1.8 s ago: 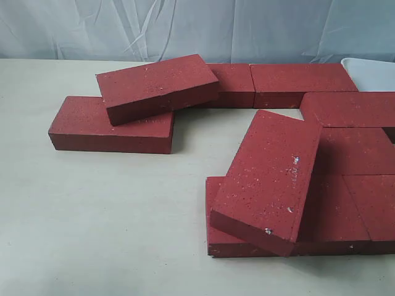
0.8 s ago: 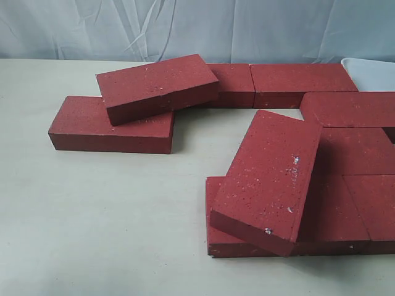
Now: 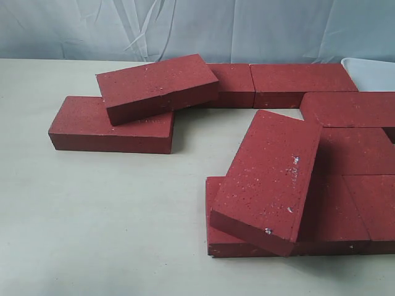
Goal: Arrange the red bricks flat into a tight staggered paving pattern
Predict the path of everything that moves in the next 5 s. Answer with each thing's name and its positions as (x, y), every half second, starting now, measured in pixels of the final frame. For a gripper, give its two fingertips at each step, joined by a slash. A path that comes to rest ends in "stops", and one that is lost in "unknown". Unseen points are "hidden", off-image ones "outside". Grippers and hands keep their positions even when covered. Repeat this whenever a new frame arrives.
red brick with white speckles: (267, 180) (267, 180) (267, 180) (267, 180) (267, 180) (267, 180) (272, 182) (299, 182) (331, 179) stops
robot's right gripper: outside outside outside outside (346, 81)/(346, 81) (259, 119)/(259, 119) (215, 151)/(215, 151) (258, 152)/(258, 152) (300, 144)/(300, 144) (243, 82)/(243, 82) (202, 49)/(202, 49)

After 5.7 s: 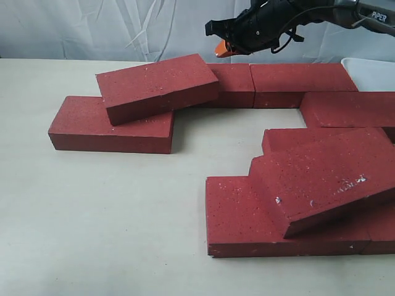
red brick with white speckles: (331, 179) (331, 179) (331, 179) (331, 179) (331, 179) (331, 179) (331, 179) (331, 179) (331, 179) (331, 179) (349, 176)
red brick: (158, 89) (158, 88) (158, 88) (165, 90) (185, 101) (199, 103) (205, 102) stops
robot's right gripper: (217, 54)/(218, 54) (203, 69)/(218, 72) (208, 73)/(209, 73) (216, 70)/(217, 70) (239, 94)/(240, 95) (255, 103)/(256, 103) (257, 107)/(265, 108) (252, 102)/(275, 105) (251, 138)/(252, 138) (242, 188)/(242, 188) (273, 181)/(274, 181)

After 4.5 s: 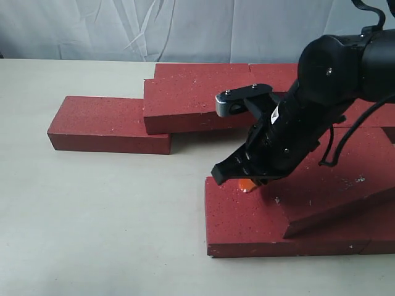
red brick with white speckles: (331, 179) (349, 176) (367, 172) (379, 169) stops
red brick: (204, 103) (204, 103) (204, 103) (204, 103) (204, 103) (204, 103) (204, 103) (204, 103) (204, 103) (216, 94) (216, 97)
robot's right gripper: (242, 188)/(242, 188) (273, 181)/(274, 181) (296, 171)/(296, 171) (306, 160)/(307, 160) (282, 96)/(282, 96) (279, 80)/(280, 81) (275, 74)/(275, 75) (212, 46)/(212, 46) (209, 60)/(210, 60) (233, 77)/(233, 77) (241, 75)/(241, 75)

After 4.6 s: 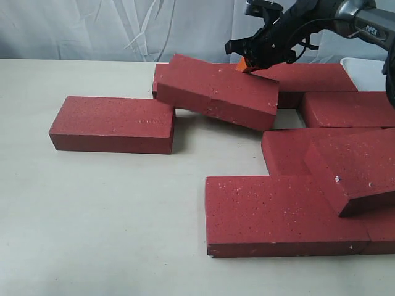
red brick: (218, 92) (215, 98) (212, 105) (210, 110) stops
red brick: (114, 125) (114, 125) (114, 125) (114, 125) (114, 125) (114, 125) (114, 125) (114, 125) (109, 122) (101, 117) (101, 117)
robot's right gripper: (239, 76)/(239, 76) (236, 75)/(236, 75) (214, 61)/(214, 61) (185, 116)/(185, 116) (175, 122)/(175, 122) (161, 126)/(161, 126) (169, 139)/(170, 139) (179, 137)/(179, 136) (164, 141)/(164, 141) (124, 135)/(124, 135) (142, 135)/(142, 135)

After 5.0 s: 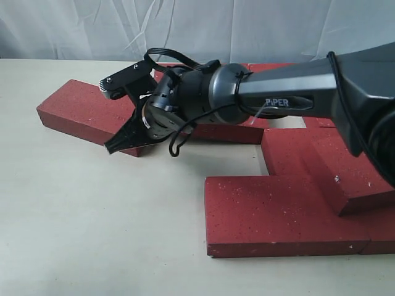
red brick: (209, 113) (209, 116) (208, 119) (208, 121) (208, 121) (208, 121) (208, 120) (208, 118) (207, 118) (207, 118) (223, 118)
red brick: (101, 117) (101, 112) (102, 107) stops
robot's right gripper: (142, 135)/(142, 135) (123, 138)/(123, 138) (110, 104)/(110, 104) (146, 110)/(146, 110) (221, 86)/(221, 86) (143, 142)/(143, 142) (156, 146)/(156, 146) (155, 140)/(155, 140) (122, 105)/(122, 105) (139, 122)/(139, 122) (159, 122)/(159, 122)

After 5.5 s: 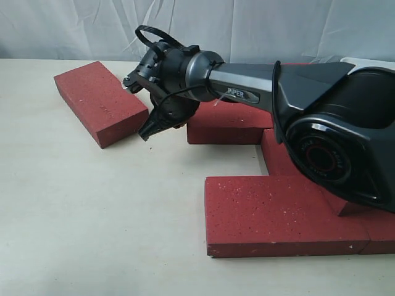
red brick with white speckles: (381, 169) (381, 169) (381, 169) (381, 169) (381, 169) (381, 169) (381, 169) (377, 169) (352, 168) (328, 167) (285, 175)
red brick: (244, 118) (258, 118) stops
robot's right gripper: (181, 122)/(181, 122) (198, 124)/(198, 124) (197, 124)/(198, 124) (184, 115)/(184, 115) (195, 141)/(195, 141) (334, 126)/(334, 126) outside outside outside outside (327, 156)/(327, 156)

